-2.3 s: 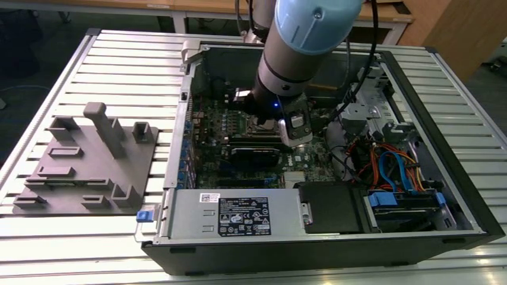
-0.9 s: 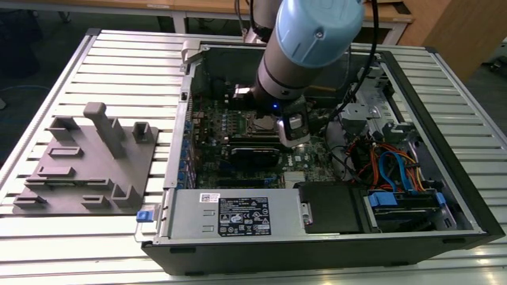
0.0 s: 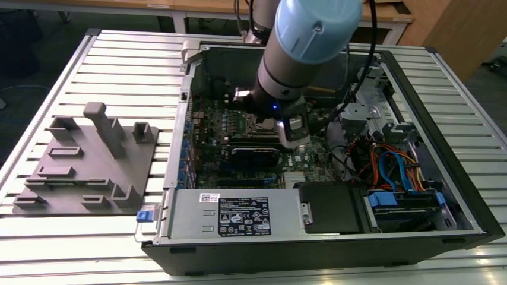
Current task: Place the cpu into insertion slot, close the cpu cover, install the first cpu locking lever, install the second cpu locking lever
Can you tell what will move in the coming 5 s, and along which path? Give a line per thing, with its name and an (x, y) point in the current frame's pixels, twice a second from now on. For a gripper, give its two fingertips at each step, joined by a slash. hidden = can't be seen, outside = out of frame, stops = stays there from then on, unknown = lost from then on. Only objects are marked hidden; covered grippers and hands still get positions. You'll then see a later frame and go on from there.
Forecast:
gripper: (260, 124)/(260, 124) (260, 129)/(260, 129) (260, 130)/(260, 130) (260, 130)/(260, 130) (261, 131)/(261, 131) (261, 132)/(261, 132) (260, 133)/(260, 133) (257, 133)/(257, 133) stops

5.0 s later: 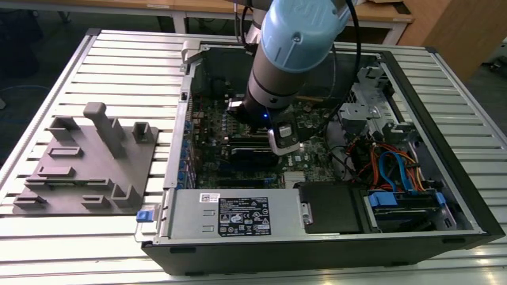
gripper: (254, 134)/(253, 134) (254, 134)/(253, 134) (254, 134)/(253, 134) (253, 132)/(253, 132) (253, 132)/(253, 132) (253, 131)/(253, 131) (254, 127)/(254, 127) (254, 123)/(254, 123) (255, 123)/(255, 123) (260, 125)/(260, 125) (263, 126)/(263, 126)

